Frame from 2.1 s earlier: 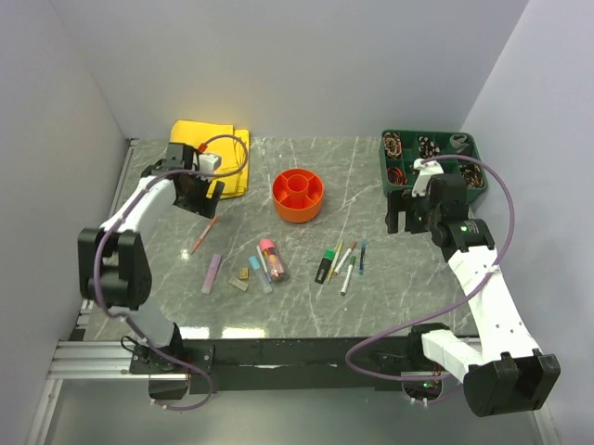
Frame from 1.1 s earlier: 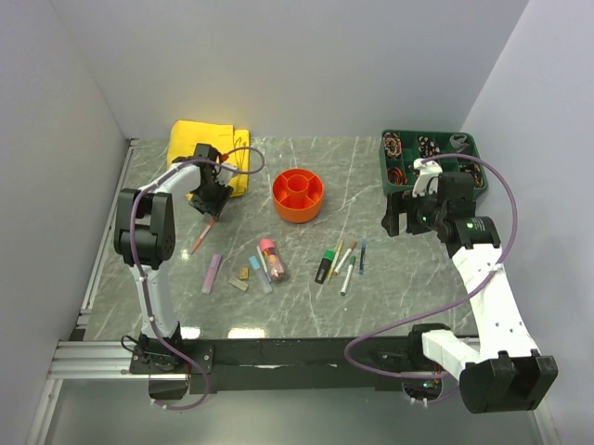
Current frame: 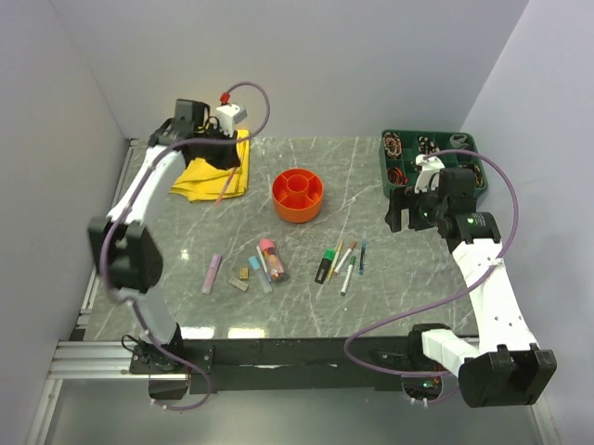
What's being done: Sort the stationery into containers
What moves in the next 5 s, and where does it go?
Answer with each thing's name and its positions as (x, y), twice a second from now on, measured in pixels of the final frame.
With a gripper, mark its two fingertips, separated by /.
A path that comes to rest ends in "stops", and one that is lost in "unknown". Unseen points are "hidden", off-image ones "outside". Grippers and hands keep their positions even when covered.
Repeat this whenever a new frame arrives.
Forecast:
orange pen: (226, 184) (268, 168) (278, 167) (280, 176) stops
yellow pen: (335, 261) (335, 261) (335, 261) (335, 261) (335, 261) (335, 261) (335, 261) (335, 261) (335, 260) (334, 246) (319, 202)
robot's left gripper: (240, 164)/(240, 164) (272, 147)/(272, 147) (281, 139)/(281, 139) (280, 155)/(285, 158) (249, 142)/(266, 150) (189, 173)/(215, 177) (169, 192)/(198, 194) (167, 195)/(197, 196) (170, 198)/(199, 200) stops
robot's right gripper: (387, 218)/(417, 212) (394, 215)/(426, 210) (401, 221)/(434, 217) (397, 227)/(430, 222) (373, 222)/(399, 225) (343, 231)/(354, 234) (336, 228)/(347, 231) (338, 236)/(346, 238) (339, 243)/(347, 245) (339, 239)/(339, 239) (322, 167)/(322, 167)

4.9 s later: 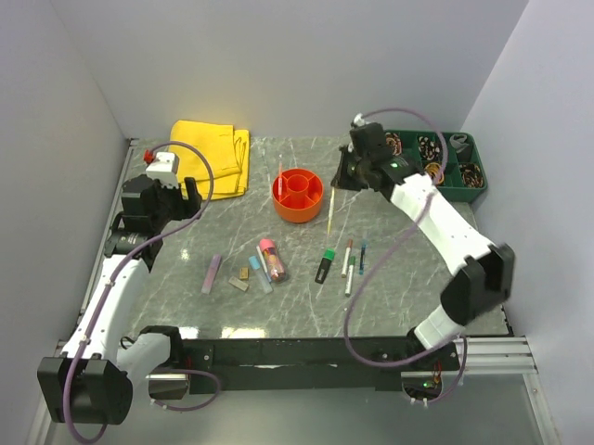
yellow pen: (331, 210) (290, 185) (280, 175) (282, 177) stops
robot's left gripper: (172, 194)/(200, 196) (172, 192)/(200, 195) (166, 197)/(194, 199) (164, 198)/(193, 199) (163, 198)/(192, 200) (163, 197)/(192, 199) (180, 228)/(205, 231) (196, 248)/(219, 253) (203, 256)/(220, 260) (211, 258)/(221, 260) (218, 251)/(224, 252)
robot's right gripper: (334, 185)/(334, 185) (282, 156)/(282, 156) (269, 149)/(269, 149) (271, 158)/(271, 158) (274, 163)/(276, 162) (277, 170)/(282, 167) (287, 159)/(306, 151) (305, 180)/(331, 167) (320, 178)/(347, 167) (326, 184)/(353, 173) (338, 181)/(365, 171)

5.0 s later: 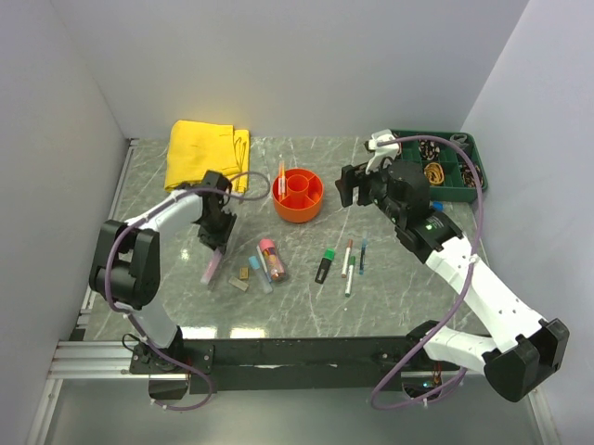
purple highlighter: (213, 265) (257, 188) (291, 182) (294, 187) (290, 199) hidden hidden hidden hidden (289, 204) (289, 204)
robot's left gripper: (218, 251)/(224, 252) (261, 170)/(266, 173) (293, 163)/(297, 166) (298, 170)/(302, 173) (290, 179)/(299, 186) (301, 185)/(311, 197) (307, 243)/(321, 255) (309, 245)/(325, 260) (316, 244)/(331, 259) (319, 250)/(329, 260) (309, 247)/(324, 261)
robot's right gripper: (338, 181)/(365, 171) (352, 174)/(380, 164) (353, 175)/(380, 165) (352, 182)/(379, 172) (352, 187)/(378, 177) (356, 187)/(383, 180) (398, 160)/(421, 171) (398, 173)/(420, 184) (401, 176)/(422, 187) (401, 181)/(422, 192) (398, 182)/(418, 194)

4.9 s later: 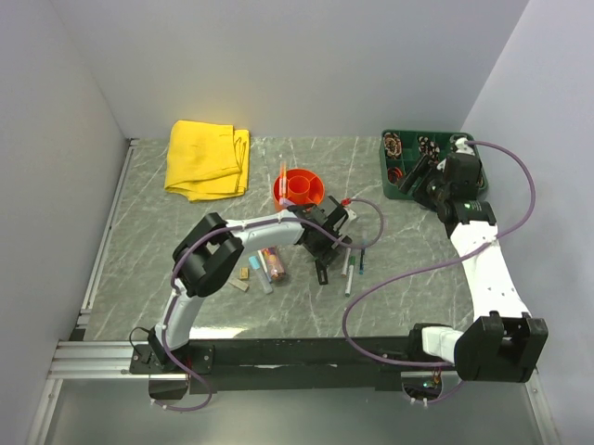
black highlighter with green cap: (321, 268) (309, 270) (302, 271) (295, 272) (293, 272) (307, 242) (310, 201) (308, 190) (304, 194) (300, 198) (299, 204)
robot's left gripper: (310, 245)/(328, 262) (302, 252)/(320, 266) (283, 260)/(303, 274) (285, 262)/(303, 274) (297, 262)/(304, 267) (313, 243)/(315, 245) (317, 181)/(320, 184) (313, 172)/(316, 176) (309, 181)/(312, 185) (301, 188)/(305, 193) (291, 181)/(301, 191)
robot's right gripper: (399, 182)/(420, 194) (397, 180)/(418, 192) (396, 181)/(416, 193) (395, 181)/(416, 193) (395, 184)/(416, 196) (398, 182)/(420, 193) (404, 181)/(426, 189) (407, 184)/(431, 190) (408, 188)/(432, 194) (404, 190)/(428, 195) (401, 189)/(426, 194)

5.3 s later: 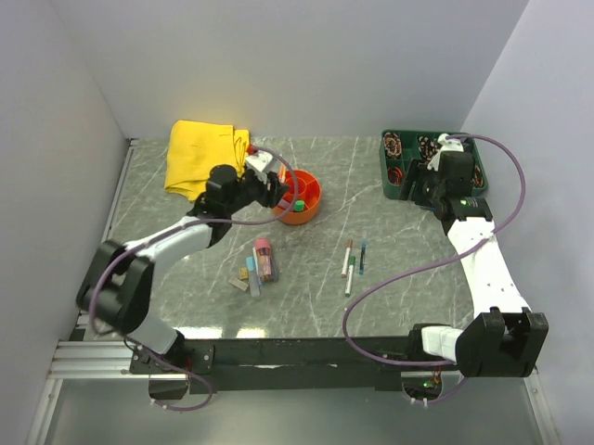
robot's left gripper: (277, 175)/(290, 186) (239, 246)/(255, 247) (239, 257)/(253, 257) (241, 257)/(252, 257) (243, 260)/(256, 259) (246, 267)/(256, 266) (244, 251)/(251, 251) (232, 239)/(245, 238) (242, 254)/(253, 253) (244, 263)/(255, 263) (247, 265)/(257, 266)
robot's right gripper: (399, 188)/(424, 193) (380, 193)/(403, 196) (369, 197)/(392, 199) (369, 203)/(392, 205) (369, 203)/(392, 205) (369, 205)/(392, 207) stops

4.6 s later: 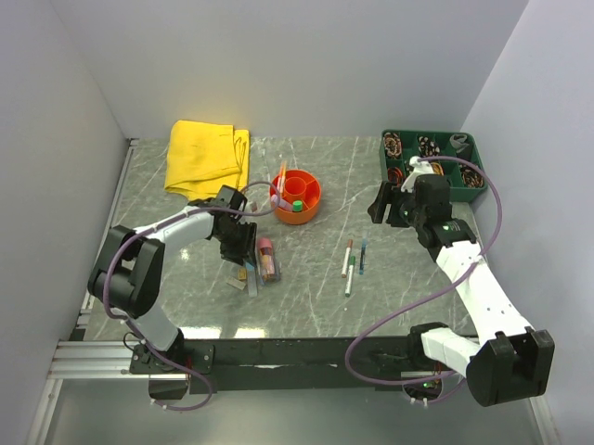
light blue highlighter: (251, 276) (251, 277) (250, 277) (250, 262) (264, 223) (290, 176) (289, 178) (287, 190) (286, 200) (286, 206) (287, 208)
robot's left gripper: (244, 263)/(255, 264) (248, 266)/(257, 266) (246, 265)/(256, 265) (247, 262)/(254, 263) (259, 198)/(265, 199) (288, 161)/(293, 164) (286, 177)/(291, 180) (286, 180)/(290, 183) (286, 194)/(291, 197) (278, 192)/(289, 199) (244, 171)/(268, 182)
robot's right gripper: (370, 209)/(393, 211) (370, 209)/(394, 210) (370, 210)/(394, 212) (371, 213)/(395, 215) (371, 198)/(395, 199) (380, 195)/(405, 195) (389, 201)/(415, 201) (387, 205)/(413, 204) (386, 206)/(411, 206) stops

